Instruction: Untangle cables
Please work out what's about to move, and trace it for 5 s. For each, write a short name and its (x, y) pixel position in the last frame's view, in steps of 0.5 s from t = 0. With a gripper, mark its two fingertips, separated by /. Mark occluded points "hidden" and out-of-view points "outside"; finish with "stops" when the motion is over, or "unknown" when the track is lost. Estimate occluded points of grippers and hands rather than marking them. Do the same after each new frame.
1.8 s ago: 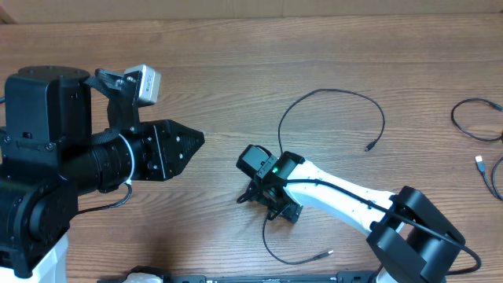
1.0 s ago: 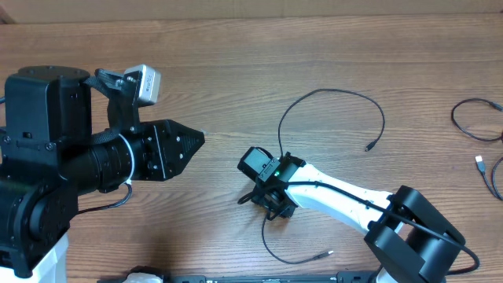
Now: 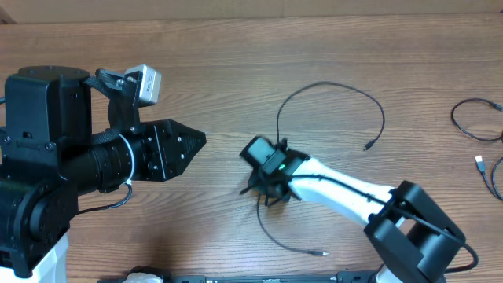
thin black cable with small plugs: (307, 156) (351, 126) (385, 103) (385, 103) (385, 103) (385, 103) (385, 103) (385, 103) (395, 102) (416, 110) (420, 112)
black cable with silver USB plug: (484, 141) (484, 141) (484, 141) (484, 141) (484, 141) (484, 141) (484, 141) (484, 141) (484, 141) (488, 150) (489, 153)
robot's left gripper: (190, 139)/(204, 139) (188, 140)/(207, 139) (189, 140)/(207, 138) (189, 141)/(207, 138) (183, 140)/(206, 136) (175, 137)/(198, 133) (175, 137)/(196, 133) (176, 137)/(196, 133) (176, 137)/(196, 132) (176, 139)/(196, 130) (179, 136)/(198, 126)
robot's right gripper: (265, 185)/(265, 185) (340, 100)/(340, 100) outside outside (464, 78)/(478, 113) (395, 82)/(410, 114) (387, 100)/(392, 111) (392, 99)/(396, 108) (406, 98)/(406, 98) outside outside

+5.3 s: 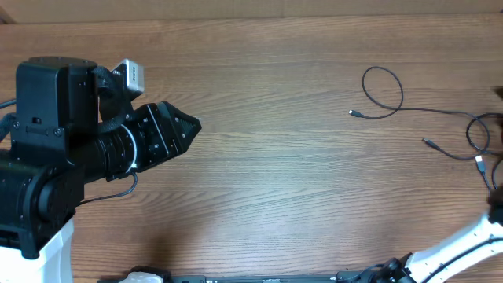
thin black cable with small plugs: (420, 112) (420, 112) (420, 112) (422, 112) (431, 114) (440, 115) stops
robot's right gripper: (487, 87)/(491, 114) (395, 79)/(413, 102) (387, 96)/(403, 114) (400, 107)/(400, 107) (491, 128)/(491, 128) outside (468, 81)/(478, 101) (379, 73)/(384, 76) (382, 74)/(382, 74) (378, 84)/(378, 84) (403, 88)/(403, 88)

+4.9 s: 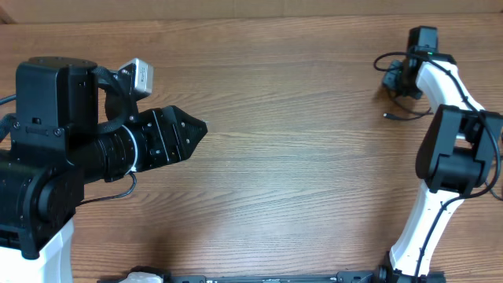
thin black cable with small plugs: (442, 116) (442, 116) (442, 116) (442, 116) (442, 116) (442, 116) (449, 125) (462, 140) (472, 155) (473, 162) (473, 163)
robot's right gripper: (398, 87)/(398, 87) (398, 93)/(410, 99) (398, 98)/(407, 103) (398, 87)/(398, 87) (375, 84)/(375, 84) (380, 85)/(380, 85) (383, 87)/(383, 87) (430, 97)/(430, 97) (498, 130)/(498, 130) outside (454, 72)/(472, 83)

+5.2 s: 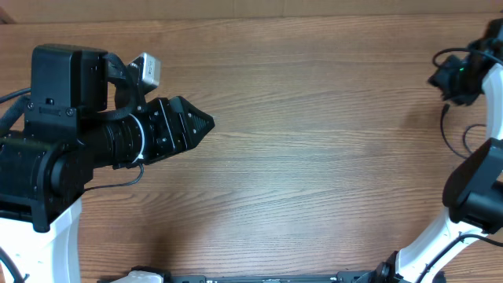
robot's left gripper: (189, 133)/(213, 123) (190, 132)/(213, 124) (196, 134)/(218, 126) (198, 135)/(219, 127) (201, 136)/(219, 127) (200, 136)/(220, 126) (199, 135)/(221, 127) (199, 135)/(221, 128) (205, 136)/(223, 130) stops
robot's right gripper: (427, 85)/(440, 95) (411, 124)/(424, 142) (416, 137)/(428, 157) (472, 141)/(481, 165) outside outside (468, 138)/(468, 138) (450, 163)/(450, 163) (482, 169)/(482, 169) outside outside

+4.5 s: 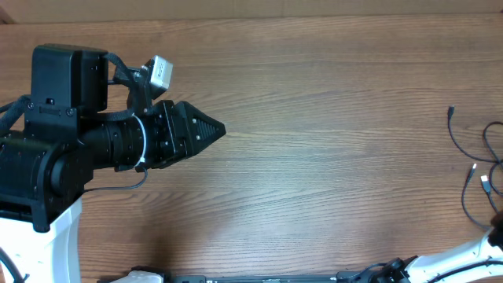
robot's left gripper: (208, 138)/(224, 130) (208, 136)/(222, 130) (141, 155)/(170, 150) (77, 193)/(112, 186) (53, 210)/(114, 198) (53, 210)/(114, 198) (36, 210)/(100, 192) outside/(48, 111) (14, 142)/(65, 130) (49, 164)/(93, 157) (64, 167)/(104, 159)
robot's right gripper: outside outside (461, 27)/(483, 37) (420, 99)/(449, 103) (409, 142)/(462, 148) (406, 150)/(459, 157) stops

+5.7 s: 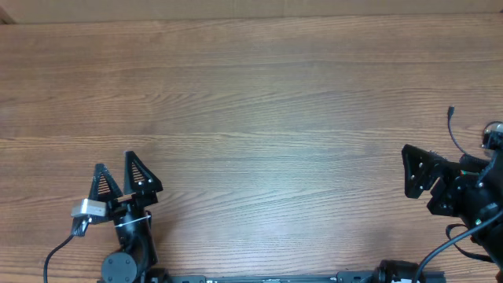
robot's left gripper: (101, 164)/(130, 152) (105, 179)/(141, 159) (113, 173)/(155, 162) (123, 168)/(167, 165) stops
robot's right gripper: (407, 150)/(459, 157) (407, 150)/(459, 157) (407, 150)/(459, 157) (407, 150)/(459, 157) (407, 150)/(459, 157) (407, 150)/(459, 157) (423, 141)/(479, 152) (391, 130)/(440, 126) (369, 150)/(413, 140) (383, 149)/(427, 148) (382, 152)/(424, 157)

